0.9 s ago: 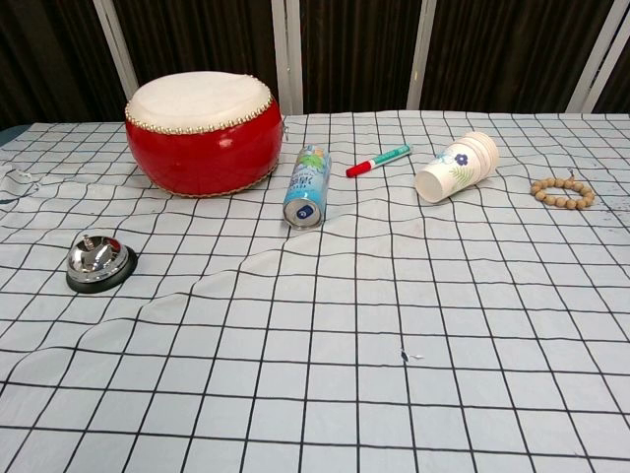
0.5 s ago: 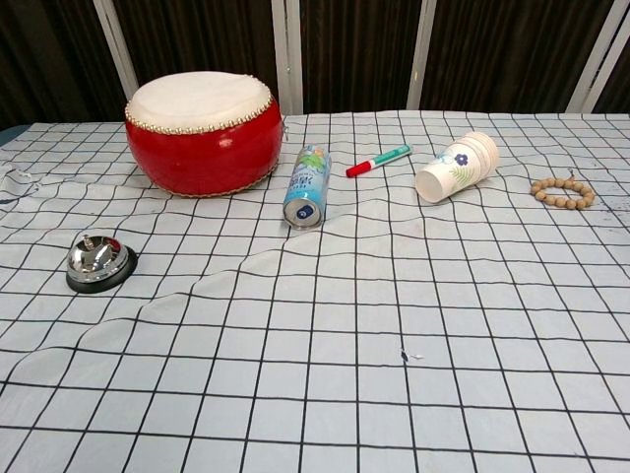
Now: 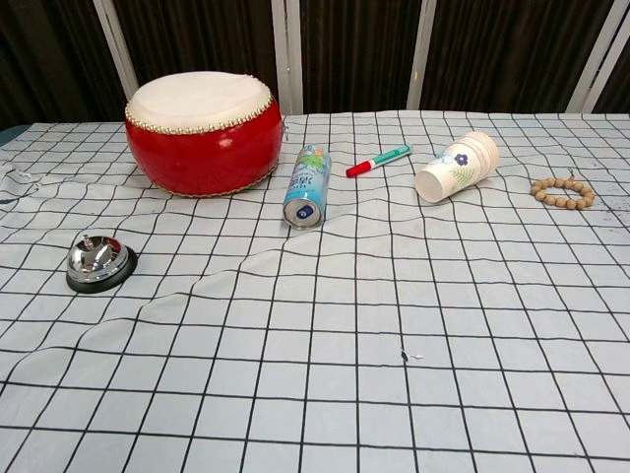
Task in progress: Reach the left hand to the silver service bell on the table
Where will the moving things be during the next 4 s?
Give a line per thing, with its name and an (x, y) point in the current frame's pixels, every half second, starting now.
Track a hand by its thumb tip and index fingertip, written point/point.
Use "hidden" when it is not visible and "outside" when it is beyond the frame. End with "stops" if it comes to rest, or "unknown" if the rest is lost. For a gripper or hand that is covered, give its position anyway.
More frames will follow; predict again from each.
left robot hand: outside outside (0, 256)/(4, 226) (10, 268)/(77, 238) (19, 253)/(85, 223) (20, 259)/(85, 229) (21, 268)/(86, 234) (17, 261)/(81, 232) outside

